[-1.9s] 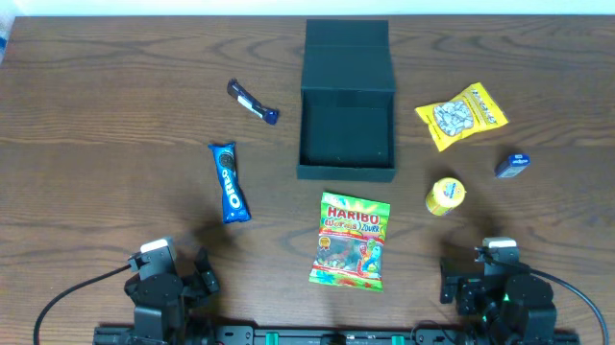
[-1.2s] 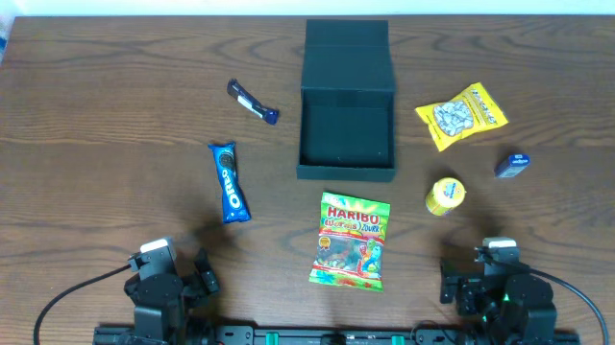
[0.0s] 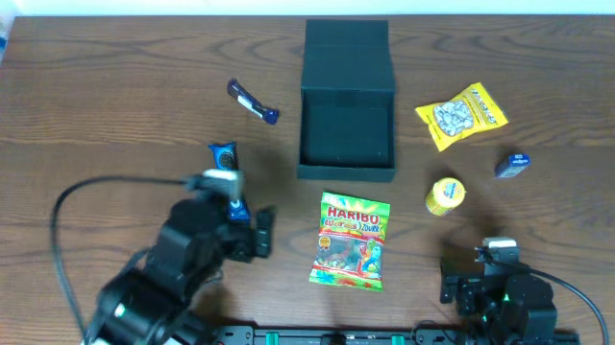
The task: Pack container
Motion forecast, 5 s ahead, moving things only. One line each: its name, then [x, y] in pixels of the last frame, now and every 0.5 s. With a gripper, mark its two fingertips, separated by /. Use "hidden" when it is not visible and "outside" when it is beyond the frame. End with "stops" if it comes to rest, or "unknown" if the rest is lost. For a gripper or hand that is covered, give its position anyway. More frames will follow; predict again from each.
left gripper: [200, 207]/[270, 210] [275, 206]/[337, 210] [322, 211]/[378, 215] [326, 223]/[381, 227] [327, 231]/[381, 234] [328, 232]/[381, 235] [330, 234]/[381, 237] [333, 233]/[379, 236] [340, 232]/[373, 235] [346, 232]/[367, 235] [351, 231]/[364, 233]

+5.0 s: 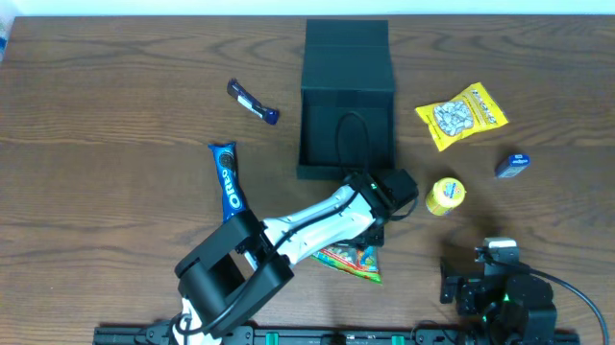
green Haribo candy bag: [354, 235] [364, 229] [357, 230] [357, 230] [356, 230] [358, 228] [360, 225] [365, 231] [364, 235] [362, 215] [361, 182]
left gripper: [351, 231]/[364, 233] [357, 227]/[368, 229] [340, 224]/[381, 230] [339, 224]/[388, 229] [339, 223]/[391, 228] [349, 222]/[381, 226] [358, 222]/[373, 224] [364, 227]/[375, 229] [363, 229]/[374, 231] [360, 209]/[372, 211] [359, 175]/[370, 177]

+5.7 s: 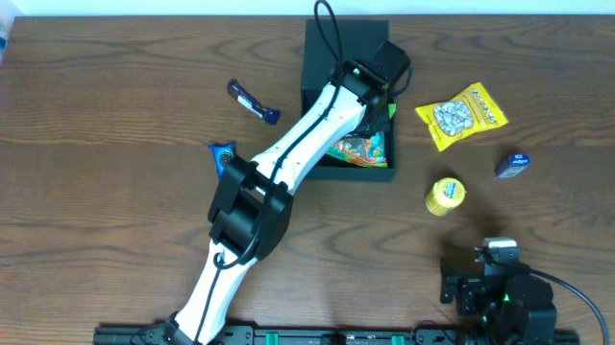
left gripper: [357, 127]/[368, 130] [354, 132]/[370, 136] [349, 131]/[375, 137] [337, 130]/[371, 139] [317, 129]/[356, 142] [269, 150]/[311, 162] [229, 167]/[270, 173] [219, 174]/[260, 177] [217, 179]/[257, 180] [219, 183]/[254, 182] [223, 186]/[249, 184]

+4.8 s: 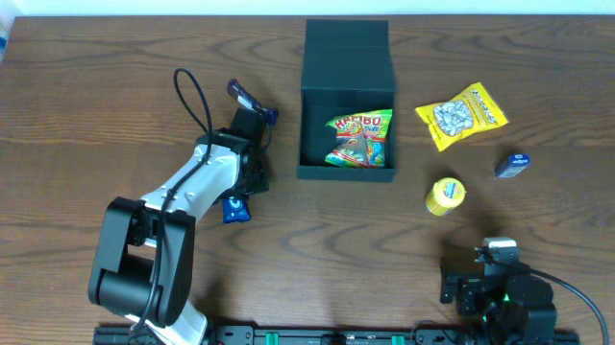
blue Oreo pack: [230, 183] [234, 183] [236, 182] [251, 171] [275, 153] [310, 130] [316, 128] [315, 130] stops
left gripper: [220, 185]/[252, 183] [228, 187]/[245, 185] [230, 186]/[244, 184] [244, 174]/[258, 174] [269, 156]/[283, 157] [303, 132]/[318, 135] [310, 129]/[324, 132] [309, 131]/[323, 134] [307, 132]/[324, 135] [293, 126]/[319, 125] [246, 116]/[276, 101]

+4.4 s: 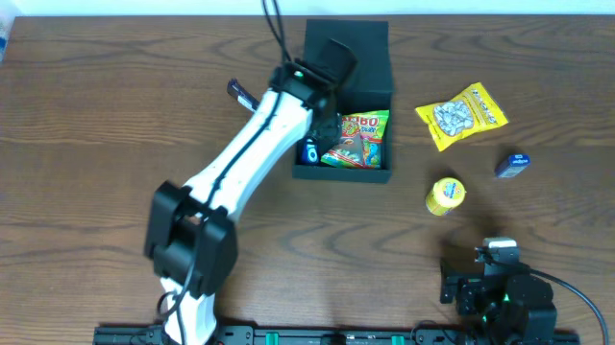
left gripper: [303, 127]/[328, 130] [255, 118]/[284, 106] [244, 116]/[271, 99] [242, 117]/[264, 97] [241, 117]/[260, 96] [241, 118]/[260, 98] [242, 118]/[259, 99] [245, 113]/[255, 103] [245, 112]/[253, 104] [246, 113]/[254, 105] [254, 104]/[262, 97]

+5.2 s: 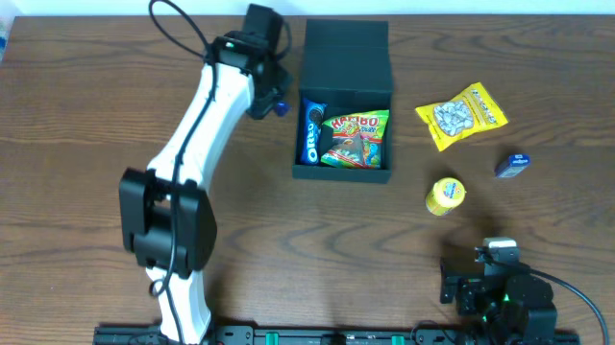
dark blue snack bar: [262, 94] [353, 99] [373, 103] [357, 105] [346, 104] [341, 105] stops
left gripper: [259, 99]/[267, 91] [350, 103]/[357, 95] [370, 107]/[376, 98] [354, 109]/[360, 100] [344, 109]/[350, 99] [340, 111]/[346, 100] [338, 114]/[346, 100] [336, 113]/[346, 96] [296, 135]/[314, 119] [228, 184]/[271, 177] [190, 229]/[254, 235]

